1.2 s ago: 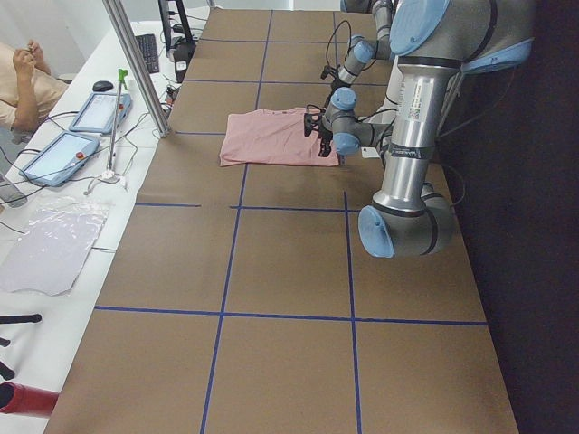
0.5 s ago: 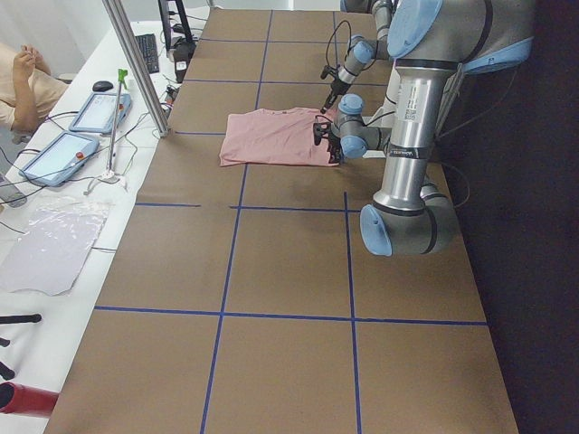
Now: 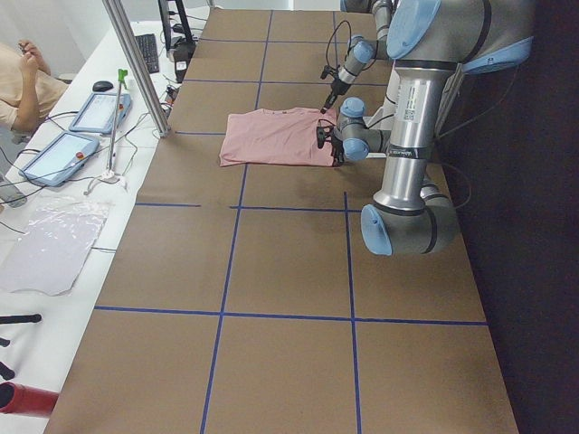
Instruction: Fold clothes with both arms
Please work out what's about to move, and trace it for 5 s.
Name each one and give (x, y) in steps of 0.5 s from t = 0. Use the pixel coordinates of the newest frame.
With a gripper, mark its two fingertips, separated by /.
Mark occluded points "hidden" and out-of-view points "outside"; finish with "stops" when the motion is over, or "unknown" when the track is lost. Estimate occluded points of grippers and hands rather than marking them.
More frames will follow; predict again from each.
pink shirt: (279, 137) (279, 137) (279, 137) (289, 135) (300, 132) (304, 134) (298, 136) (291, 137) (285, 137) stops
robot's left gripper: (334, 166)/(333, 156) (336, 166)/(335, 157) (336, 162)/(336, 160) (341, 148)/(341, 148) (354, 122)/(354, 122) (346, 123)/(346, 122) (317, 127)/(317, 127) (288, 135)/(288, 135) (253, 158)/(254, 157) (241, 167)/(247, 154) (241, 165)/(248, 149)
robot's right gripper: (321, 113)/(321, 113) (321, 114)/(321, 113) (321, 114)/(321, 113) (322, 110)/(322, 109) (335, 89)/(335, 88) (335, 90)/(335, 90) (313, 94)/(313, 94) (289, 101)/(290, 100) (260, 112)/(261, 109) (251, 109)/(255, 99) (252, 106)/(257, 95)

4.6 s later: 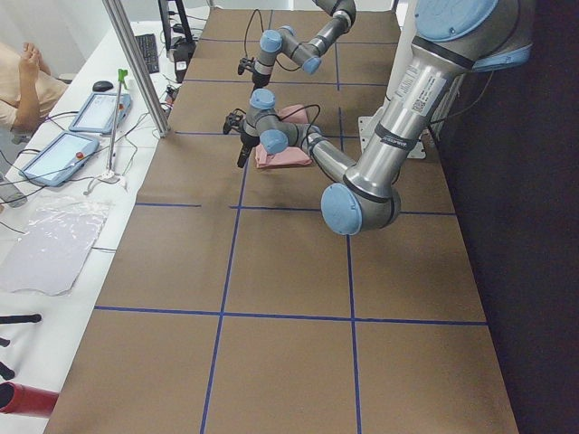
robot's left gripper: (241, 166)/(248, 152) (240, 163)/(248, 147) (231, 179)/(244, 164) (208, 224)/(229, 207) (222, 282)/(237, 256) (251, 310)/(259, 277) (257, 312)/(264, 279) (258, 316)/(265, 283) (263, 320)/(270, 287) stops
robot's right gripper: (251, 108)/(256, 97) (252, 104)/(256, 93) (262, 73)/(262, 62) (277, 29)/(274, 18) (295, 10)/(294, 1) (300, 3)/outside stops

